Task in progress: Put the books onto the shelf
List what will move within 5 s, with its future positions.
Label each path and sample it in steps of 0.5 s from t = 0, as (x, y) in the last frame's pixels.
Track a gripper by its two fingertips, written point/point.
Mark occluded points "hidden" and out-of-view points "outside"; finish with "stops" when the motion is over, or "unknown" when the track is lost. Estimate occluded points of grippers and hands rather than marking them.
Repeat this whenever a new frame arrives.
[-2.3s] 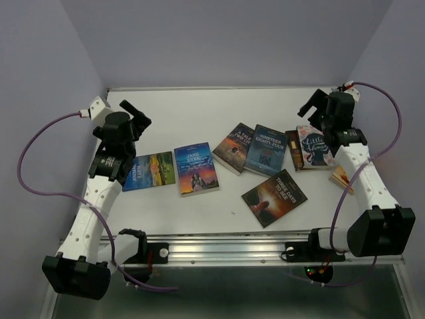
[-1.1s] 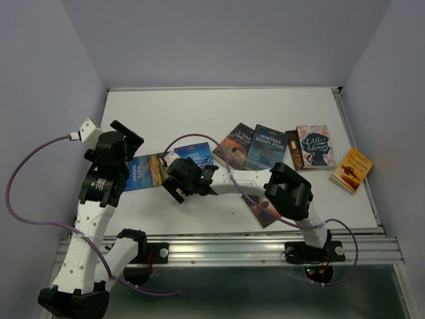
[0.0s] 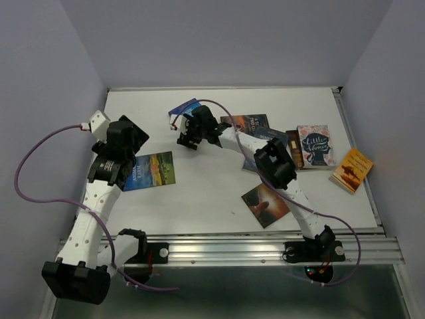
robot's left gripper: (121, 150)/(138, 133) (138, 107)/(157, 95) (159, 88)/(177, 87) (171, 107)/(187, 105) (172, 112)/(179, 111) (169, 123)/(174, 122) (164, 125)/(178, 120) (160, 115)/(179, 111) (215, 138)/(232, 141) (241, 147)/(256, 151) (250, 147)/(264, 151)
robot's right gripper: (185, 145)/(189, 128) (195, 144)/(210, 131) (193, 145)/(212, 139) (196, 141)/(214, 138) (198, 136)/(215, 132) (203, 127)/(218, 122) (204, 126)/(222, 121) (230, 120)/(251, 120) (273, 146)/(292, 154) (269, 152)/(284, 159) (271, 155)/(281, 159)

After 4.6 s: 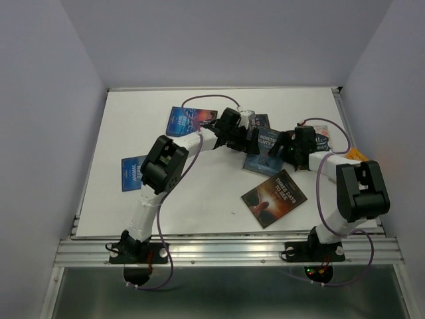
blue-grey Nineteen Eighty-Four book: (266, 152) (264, 152) (265, 152) (257, 123) (249, 94) (222, 100) (218, 92) (216, 97) (213, 99) (203, 102) (200, 107)
robot's left gripper: (244, 148)/(258, 152) (251, 148)/(265, 152) (255, 154)/(258, 154) (256, 145)/(259, 146) (243, 101)/(246, 101) (220, 108)/(223, 106) (215, 103)/(218, 101) (215, 108)/(217, 106) (210, 110)/(212, 108) (185, 128)/(198, 115) (157, 146)/(171, 131)
robot's right gripper: (269, 152)/(284, 159) (271, 155)/(280, 159) (272, 156)/(279, 159) (265, 147)/(280, 154) (269, 127)/(282, 135) (258, 117)/(261, 123) (242, 119)/(243, 130) (232, 108)/(229, 122) (230, 109)/(230, 111) (222, 104)/(222, 106) (213, 104)/(214, 105)

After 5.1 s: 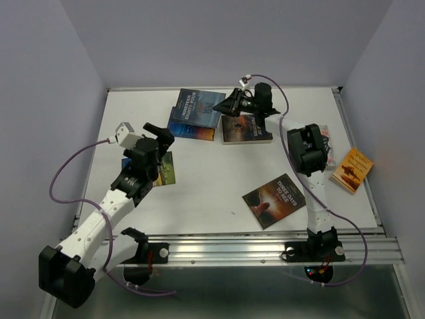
blue-grey Nineteen Eighty-Four book: (199, 108) (197, 115) (196, 118) stops
robot's left gripper: (153, 145)/(168, 129) (151, 137)/(167, 123) (150, 137)/(166, 123) (150, 137)/(166, 123) (150, 137)/(166, 123) (149, 137)/(166, 123) (149, 136)/(166, 123) (150, 136)/(167, 123) (143, 155)/(157, 138) (158, 152)/(174, 138) (174, 144)/(192, 134)
robot's right gripper: (213, 108)/(214, 109) (211, 115)/(212, 117) (211, 119)/(212, 121) (211, 119)/(212, 121) (208, 117)/(214, 121) (212, 114)/(226, 118) (207, 119)/(219, 120) (207, 119)/(218, 120) (207, 121)/(224, 120) (237, 114)/(256, 114) (234, 115)/(250, 111)

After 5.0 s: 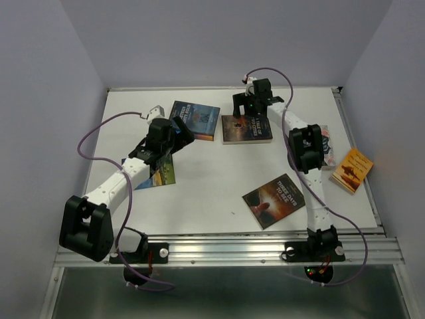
dark A Tale of Two Cities book: (246, 129) (247, 148) (249, 158) (252, 168) (252, 168) (246, 169) (252, 171) (251, 175) (236, 160) (216, 115) (197, 99)
brown Three Days to See book: (275, 201) (275, 201) (275, 202) (276, 202) (276, 202) (278, 203) (282, 203) stops
robot's left gripper: (174, 144)/(192, 134) (175, 144)/(193, 135) (199, 132)/(219, 131) (230, 140)/(247, 147) (233, 152)/(248, 159) (231, 163)/(244, 167) (239, 158)/(249, 157) (239, 171)/(249, 170) (239, 170)/(243, 170) (216, 116)/(220, 114) (194, 100)/(197, 97)
robot's right gripper: (234, 115)/(250, 111) (230, 144)/(240, 134) (240, 143)/(257, 138) (267, 171)/(284, 184) (259, 168)/(271, 179) (257, 166)/(265, 174) (258, 167)/(265, 174) (255, 171)/(262, 178) (251, 169)/(261, 179) (261, 123)/(277, 133) (256, 132)/(273, 142)

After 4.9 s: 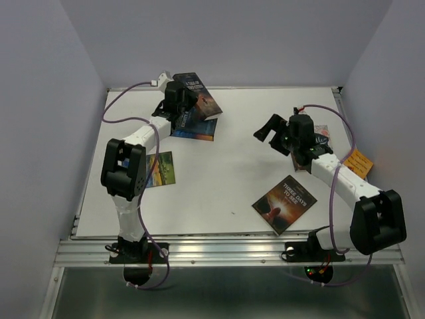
dark A Tale of Two Cities book: (198, 97) (196, 108) (196, 114) (196, 116) stops
robot's left gripper: (194, 96)/(197, 94) (190, 110)/(193, 105) (187, 119)/(197, 102) (170, 115)/(183, 99) (159, 104)/(175, 95) (164, 109)/(181, 101) (169, 120)/(185, 112) (170, 122)/(187, 115) (140, 102)/(158, 91) (175, 118)/(195, 113) (199, 131)/(218, 130)
robot's right gripper: (256, 133)/(273, 143) (254, 134)/(270, 144) (251, 138)/(267, 148) (246, 131)/(264, 137) (235, 120)/(253, 121) (221, 118)/(239, 116) (219, 117)/(237, 115) (221, 117)/(239, 115) (238, 118)/(258, 120) (287, 171)/(307, 185) (289, 199)/(306, 216)

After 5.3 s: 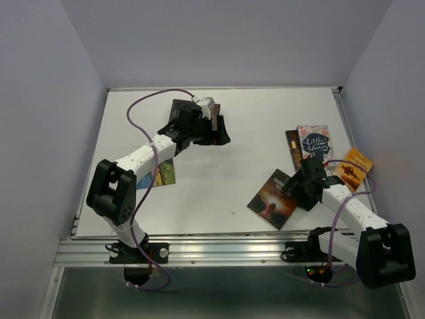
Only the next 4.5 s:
brown Three Days to See book: (278, 199) (264, 194) (253, 190) (255, 191) (257, 190) (260, 187) (256, 186) (249, 184) (220, 128) (200, 104)
robot's left gripper: (212, 140)/(230, 140) (231, 167)/(247, 169) (235, 179)/(251, 179) (238, 178)/(252, 176) (239, 181)/(250, 179) (246, 174)/(255, 172) (253, 183)/(261, 182) (251, 178)/(252, 178) (220, 116)/(221, 116) (194, 95)/(195, 94)
robot's right gripper: (283, 191)/(297, 205) (266, 173)/(275, 183) (264, 180)/(272, 187) (268, 185)/(271, 187) (270, 184)/(273, 187) (272, 184)/(275, 186) (267, 185)/(270, 188) (266, 187)/(270, 190) (274, 158)/(283, 165) (277, 135)/(294, 147)

